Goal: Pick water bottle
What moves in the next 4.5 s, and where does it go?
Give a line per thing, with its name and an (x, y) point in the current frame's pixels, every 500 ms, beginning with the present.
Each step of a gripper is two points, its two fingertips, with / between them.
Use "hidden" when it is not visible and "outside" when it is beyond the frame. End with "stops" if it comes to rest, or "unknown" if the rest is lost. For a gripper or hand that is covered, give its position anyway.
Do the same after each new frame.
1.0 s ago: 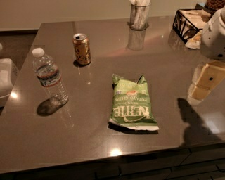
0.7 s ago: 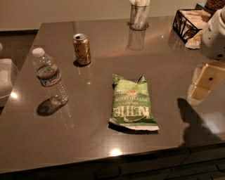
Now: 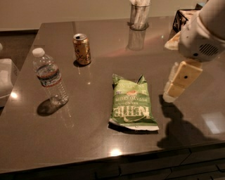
clear plastic water bottle: (51, 78) (51, 78) (51, 78) (51, 78) (51, 78) (51, 78) (51, 78) (50, 78) (49, 78) (54, 60)
robot gripper: (168, 99)/(167, 46) (147, 99)/(148, 49) (119, 96)/(124, 49) (91, 92)/(100, 47) (66, 91)/(77, 47) (47, 92)/(61, 48) (30, 92)/(47, 49) (28, 89)/(42, 53) (31, 80)/(38, 63) (35, 61)/(42, 45)

